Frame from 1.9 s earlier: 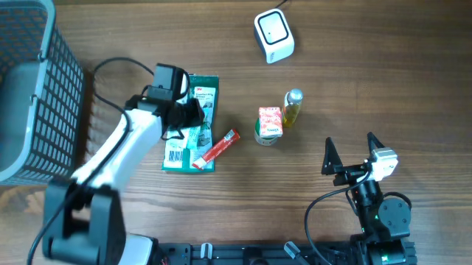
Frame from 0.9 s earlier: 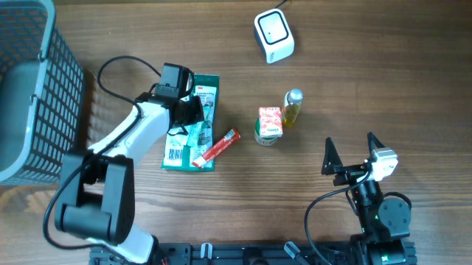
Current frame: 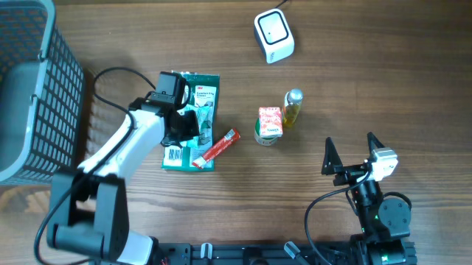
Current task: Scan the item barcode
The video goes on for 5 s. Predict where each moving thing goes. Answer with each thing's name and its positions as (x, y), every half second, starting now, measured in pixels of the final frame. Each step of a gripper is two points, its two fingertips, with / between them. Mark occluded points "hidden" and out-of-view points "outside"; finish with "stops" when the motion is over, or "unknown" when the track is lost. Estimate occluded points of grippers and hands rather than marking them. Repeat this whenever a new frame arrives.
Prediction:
robot's left gripper: (186, 133)/(190, 133) (180, 126)/(190, 124) (137, 103)/(161, 96) (104, 104)/(141, 95) stops
robot's right gripper: (329, 139)/(367, 134) (329, 139)/(367, 134) (329, 139)/(367, 134) (329, 139)/(367, 134) (329, 139)/(367, 134) (329, 139)/(367, 134) (329, 139)/(367, 134) (327, 140)/(365, 133) (349, 125)/(397, 118) (319, 94)/(355, 89) (295, 91)/(327, 93)

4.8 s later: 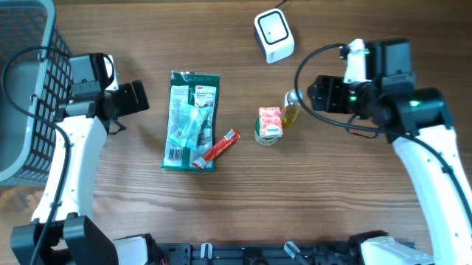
small yellow bottle with silver cap: (292, 107) (292, 107) (292, 107) (292, 107) (292, 107) (296, 109) (309, 89) (295, 89) (280, 101) (266, 114) (265, 122)
robot's right gripper: (308, 91)/(338, 93) (282, 88)/(315, 91) (279, 97)/(311, 99) (281, 99)/(307, 100) (281, 99)/(307, 100) (289, 100)/(302, 101) (322, 72)/(331, 77) (301, 86)/(304, 90) (287, 98)/(291, 100) (284, 100)/(285, 102) (280, 107)/(282, 110)

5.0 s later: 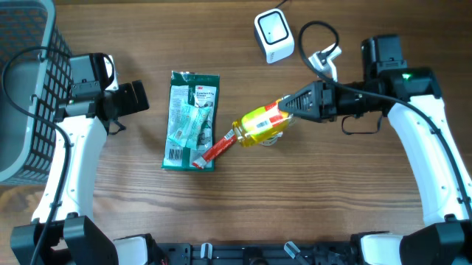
small yellow bottle with silver cap: (265, 122) (263, 129) (287, 74) (303, 34) (292, 14) (288, 18) (285, 16) (285, 16) (317, 15) (380, 55) (379, 91)
robot's right gripper: (280, 107)/(282, 110) (275, 112)/(281, 114) (294, 63)/(306, 64) (309, 20)/(326, 18) (272, 13)/(286, 4) (269, 21)/(277, 12) (265, 21)/(273, 12) (264, 22)/(273, 12) (291, 18)/(303, 9) (385, 40)/(404, 42) (380, 75)/(395, 81)

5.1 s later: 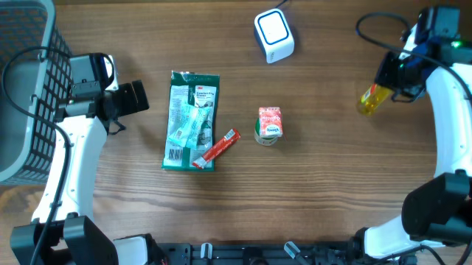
small yellow bottle with silver cap: (377, 96) (377, 106) stops
robot's right gripper: (377, 80)/(391, 85) (378, 89)/(392, 94) (374, 96)/(391, 102) (374, 97)/(402, 106) (352, 67)/(373, 71) (275, 104)/(293, 103) (273, 122)/(286, 122) (274, 122)/(284, 122) (271, 112)/(285, 112) (245, 111)/(261, 107) (237, 123)/(263, 112)

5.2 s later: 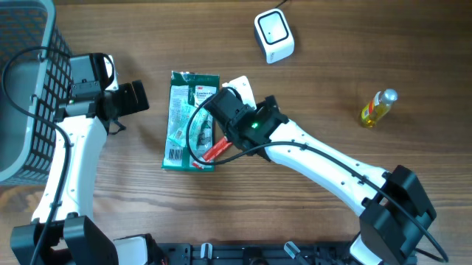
red and white tissue pack: hidden (270, 121) (270, 121) (270, 121) (270, 121) (271, 120) (297, 93) (309, 106) (305, 119) (300, 123) (296, 126)
robot's right gripper: (237, 119)/(265, 107) (251, 120)/(264, 115) (256, 124)/(266, 120) (258, 125)/(267, 122) (258, 125)/(267, 122) (266, 125)/(267, 125) (293, 96)/(294, 96) (312, 106)/(313, 107) (305, 122)/(306, 122) (304, 122)/(311, 124) (307, 122)/(314, 124)

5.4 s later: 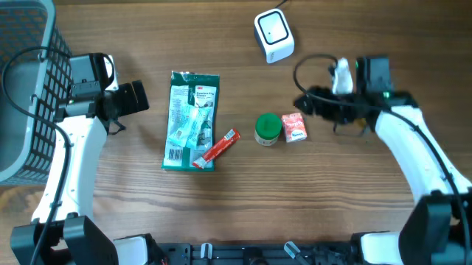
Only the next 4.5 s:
robot's right gripper: (295, 103)/(315, 109) (260, 112)/(295, 114) (256, 118)/(289, 125) (256, 121)/(284, 129) (250, 130)/(274, 135) (247, 134)/(271, 127) (250, 134)/(276, 132) (244, 133)/(276, 126) (242, 125)/(275, 118) (247, 137)/(275, 130)

